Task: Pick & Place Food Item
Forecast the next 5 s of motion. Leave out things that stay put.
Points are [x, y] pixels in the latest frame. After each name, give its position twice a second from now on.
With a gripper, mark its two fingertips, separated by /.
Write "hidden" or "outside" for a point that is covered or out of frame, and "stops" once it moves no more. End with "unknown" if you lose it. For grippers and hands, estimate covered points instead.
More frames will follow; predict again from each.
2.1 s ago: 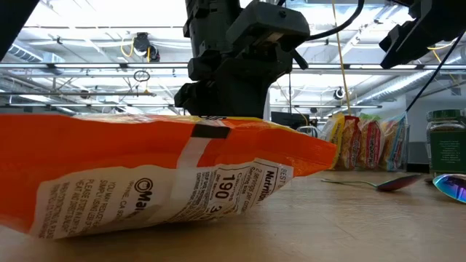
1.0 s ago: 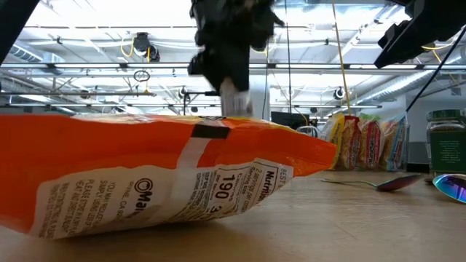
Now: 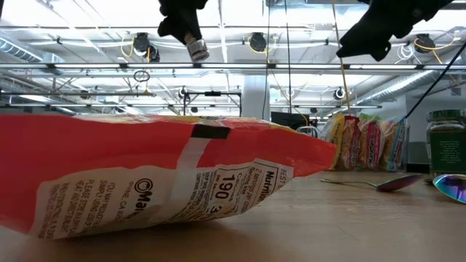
small clear shaker with silver cap: [196, 47] [180, 49] [152, 61] [111, 90] [116, 114] hidden hidden hidden hidden hidden hidden
robot's left gripper: [194, 47]/[200, 38] [182, 43]/[187, 35] [152, 63]/[158, 55] [111, 90]/[119, 87] [116, 111]/[123, 110] [127, 119]/[135, 118] [132, 132]/[139, 132] [130, 137]/[137, 137] [131, 145]/[139, 145] stops
robot's right gripper: [341, 45]/[338, 55] [333, 51]/[333, 60] [325, 56]/[326, 64] [315, 61]/[317, 70] [310, 64]/[312, 73] [310, 64]/[312, 73] [309, 64]/[313, 73] [309, 64]/[313, 73] [307, 68]/[311, 77] stops

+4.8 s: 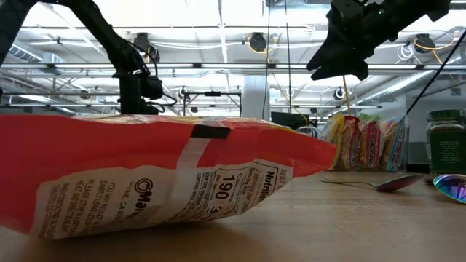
robot's left gripper: [131, 148]/[141, 148] [134, 141]/[143, 141] [159, 100]/[168, 95] [173, 32]/[179, 20] outside outside outside outside outside outside outside
robot's right gripper: [307, 69]/[312, 78] [307, 69]/[312, 78] [307, 69]/[312, 78] [307, 69]/[312, 78] [307, 69]/[312, 78] [307, 69]/[312, 78] [307, 69]/[312, 79] [295, 48]/[300, 59] [297, 40]/[299, 53] [327, 51]/[325, 68] [369, 39]/[360, 65]

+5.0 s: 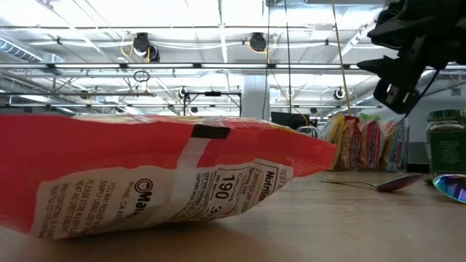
robot's right gripper: [369, 39]/[360, 65] outside/[358, 7] outside [362, 13]/[355, 21] [360, 18]/[354, 26] [360, 18]/[354, 26] [360, 18]/[354, 27] [360, 18]/[354, 26] [359, 19]/[354, 26] [359, 19]/[354, 25] [357, 14]/[352, 20]

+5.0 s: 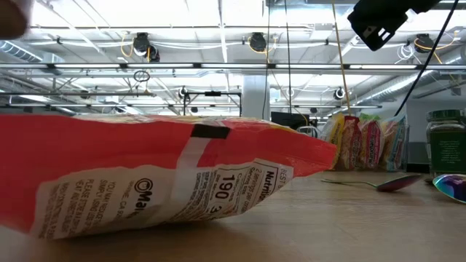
red spice bottle: [7, 10] [135, 6] [180, 21] [169, 49] [158, 77] [137, 92] [119, 108] hidden hidden hidden hidden
robot's left gripper: outside outside [161, 2]/outside [155, 30]/[161, 17] [149, 65]/[155, 59] [135, 75]/[143, 72] [113, 95]/[122, 94] [116, 113]/[126, 113] [106, 121]/[118, 123] [108, 125]/[120, 126] [110, 125]/[123, 127]
robot's right gripper: [357, 14]/[352, 20] [349, 8]/[345, 14] [336, 13]/[333, 19] [317, 22]/[315, 27] [312, 29]/[311, 34] [316, 52]/[316, 55] [309, 60]/[309, 61] [307, 62]/[307, 62] [305, 65]/[305, 65] stops

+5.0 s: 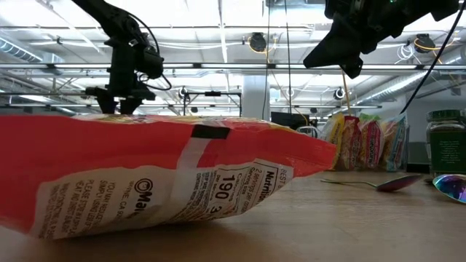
large iridescent spoon: [453, 187] [453, 187] [453, 187] [453, 187] [453, 187] [453, 187] [453, 187] [453, 187] [453, 187] [450, 187] [441, 187]
robot's left gripper: [110, 125]/[123, 127] [111, 126]/[125, 127] [109, 133]/[123, 134] [103, 135]/[121, 136] [122, 114]/[140, 112] [180, 64]/[189, 46] outside outside outside outside outside
robot's right gripper: [305, 65]/[305, 65] [305, 65]/[305, 65] [305, 65]/[305, 65] [305, 65]/[305, 65] [305, 65]/[305, 65] [292, 46]/[292, 46] outside outside outside/[425, 84] outside/[452, 167] outside/[427, 191]

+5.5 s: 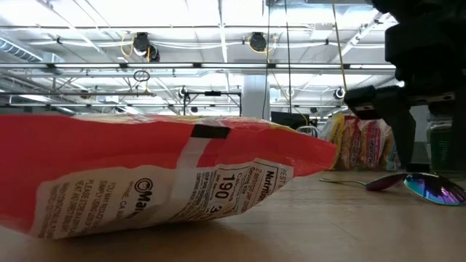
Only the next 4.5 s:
large iridescent spoon: [432, 188] [432, 188] [433, 189] [405, 140] [364, 20] [291, 16] hidden hidden hidden hidden
slim purple-tinted spoon: [369, 182] [369, 182] [369, 182] [310, 177] stops
robot's right gripper: [450, 170]/[410, 168] [426, 186]/[394, 181] [434, 193]/[413, 192] [413, 159]/[412, 159] [374, 34]/[374, 34] [293, 22]/[293, 22] [255, 78]/[255, 78] [236, 110]/[236, 110] [239, 138]/[239, 138] [244, 146]/[244, 146]

